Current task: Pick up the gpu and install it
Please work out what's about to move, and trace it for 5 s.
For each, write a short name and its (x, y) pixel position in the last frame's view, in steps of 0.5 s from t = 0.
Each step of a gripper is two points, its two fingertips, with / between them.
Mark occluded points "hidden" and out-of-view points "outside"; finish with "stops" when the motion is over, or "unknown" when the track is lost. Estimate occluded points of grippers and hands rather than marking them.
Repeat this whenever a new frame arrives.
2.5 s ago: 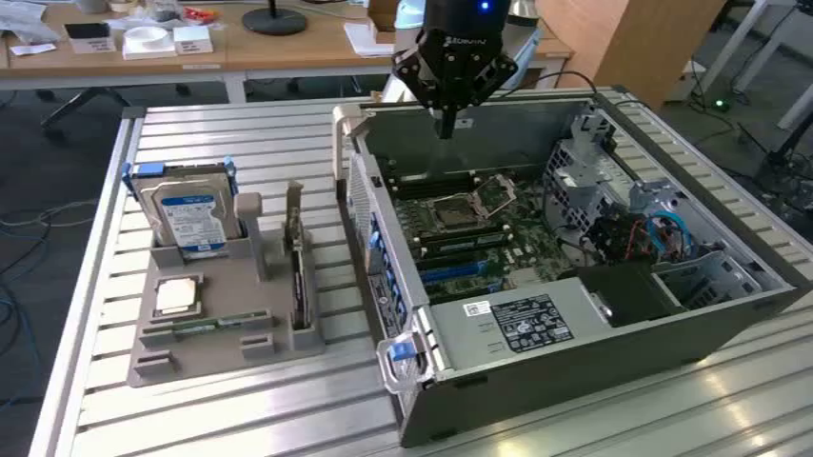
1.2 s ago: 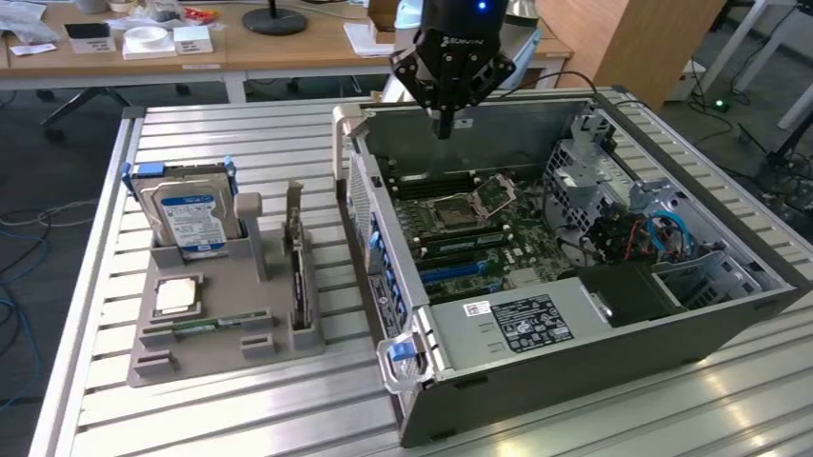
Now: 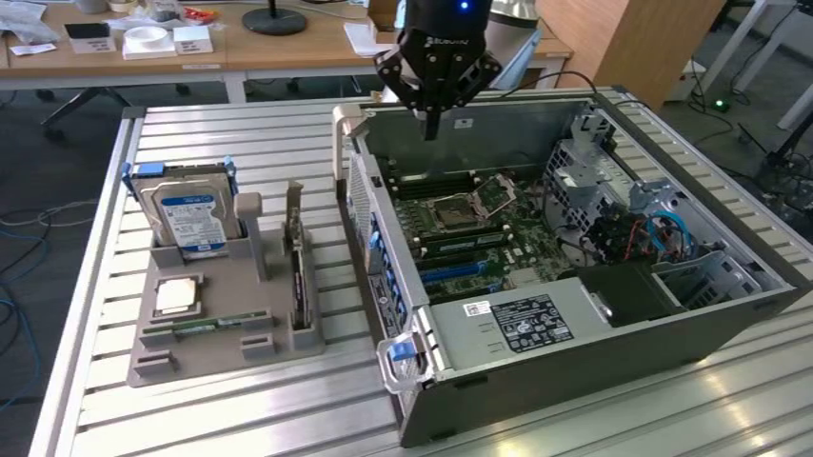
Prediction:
gripper: (354, 137)/(353, 137) (346, 139)/(346, 139) (338, 140)/(337, 140) (329, 142)/(328, 142) (321, 143)/(320, 143) (313, 145)/(312, 145) (307, 146)/(306, 146) (302, 147)/(301, 147) (296, 148)/(295, 148) (290, 149)/(289, 149) (284, 150)/(283, 150)

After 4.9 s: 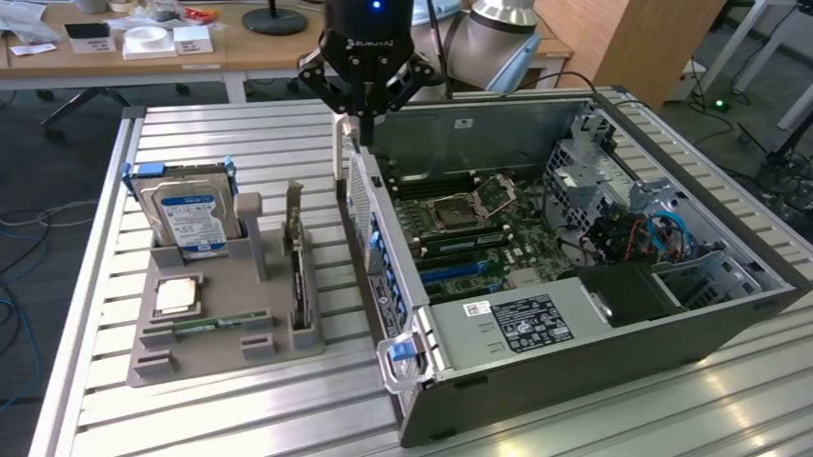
gripper: (285, 150)/(284, 150) (278, 151)/(278, 151) (272, 152)/(271, 152) (265, 153)/(265, 154) (254, 155)/(254, 156) (244, 157)/(244, 157) (233, 159)/(232, 159) (222, 161)/(221, 161) (212, 163)/(211, 163) (202, 165)/(201, 165) (196, 166)/(195, 166)

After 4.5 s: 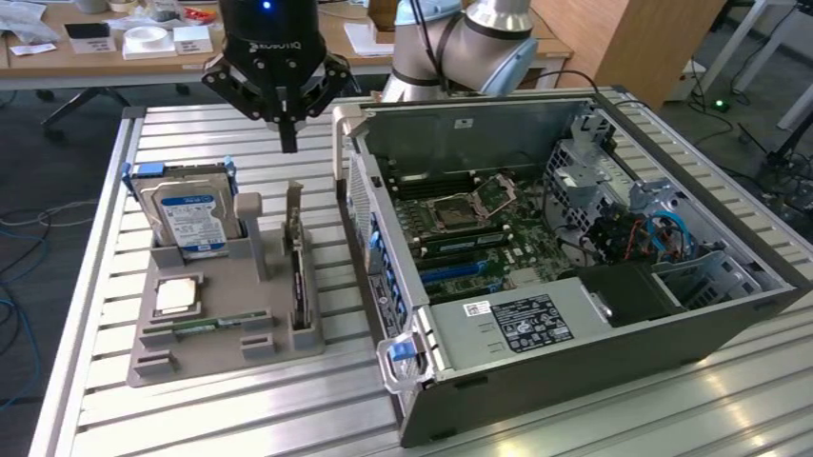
gripper: (202, 165)/(201, 165) (196, 166)/(195, 166) (196, 166)/(195, 166) (194, 166)/(194, 166) (194, 166)/(193, 166) (193, 168)/(192, 168) (191, 171)/(191, 171) (190, 175)/(189, 175) (189, 179)/(188, 179) (187, 184)/(186, 185) (186, 190)/(185, 190)

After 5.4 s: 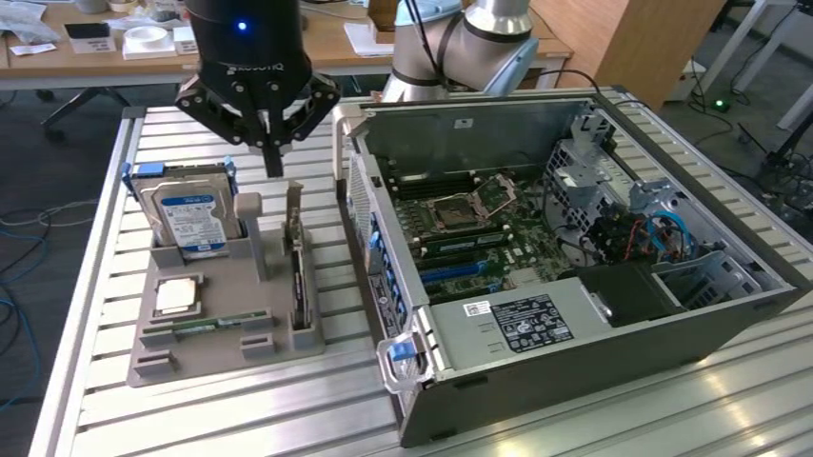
gripper: (185, 195)/(184, 195) (184, 199)/(183, 200) (183, 204)/(182, 204) (183, 207)/(182, 207) (183, 208)/(182, 208) (184, 210)/(183, 210) (184, 210)/(183, 210) (184, 210)/(183, 210) (186, 210)/(181, 211) (197, 208)/(169, 213) (200, 208)/(167, 213)

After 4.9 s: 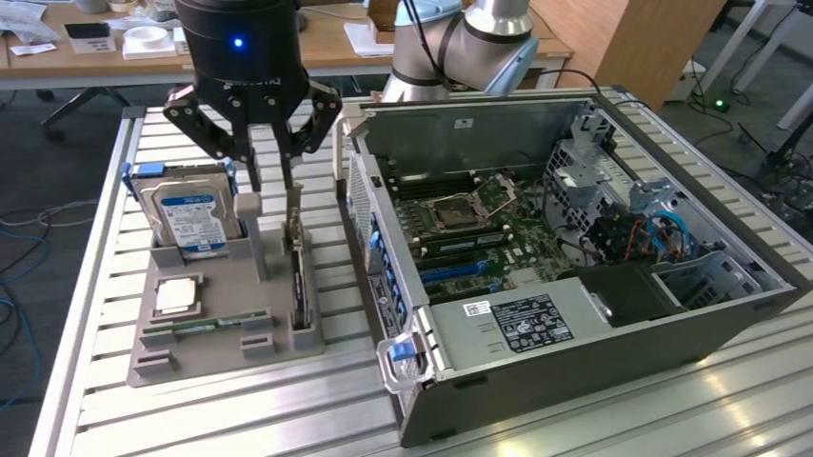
gripper: (199, 208)/(167, 213) (201, 211)/(169, 216) (202, 216)/(171, 222) (204, 221)/(173, 226) (205, 225)/(175, 230) (207, 228)/(176, 234) (208, 232)/(178, 237) (209, 235)/(179, 241) (210, 239)/(181, 244) stops

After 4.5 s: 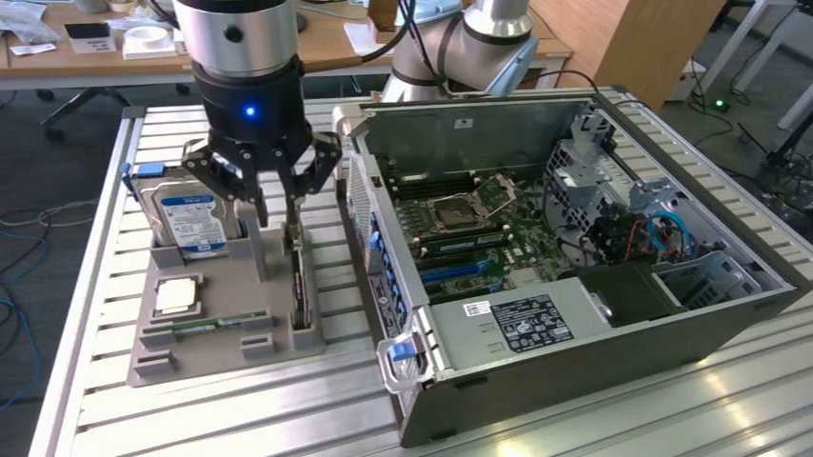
gripper: (211, 241)/(182, 247) (211, 243)/(183, 248) (213, 244)/(184, 250) (213, 244)/(184, 250) (215, 244)/(186, 250) (217, 244)/(188, 250) (218, 244)/(189, 250) (218, 245)/(189, 251) (219, 250)/(191, 255) (221, 255)/(193, 260) (223, 259)/(195, 265)

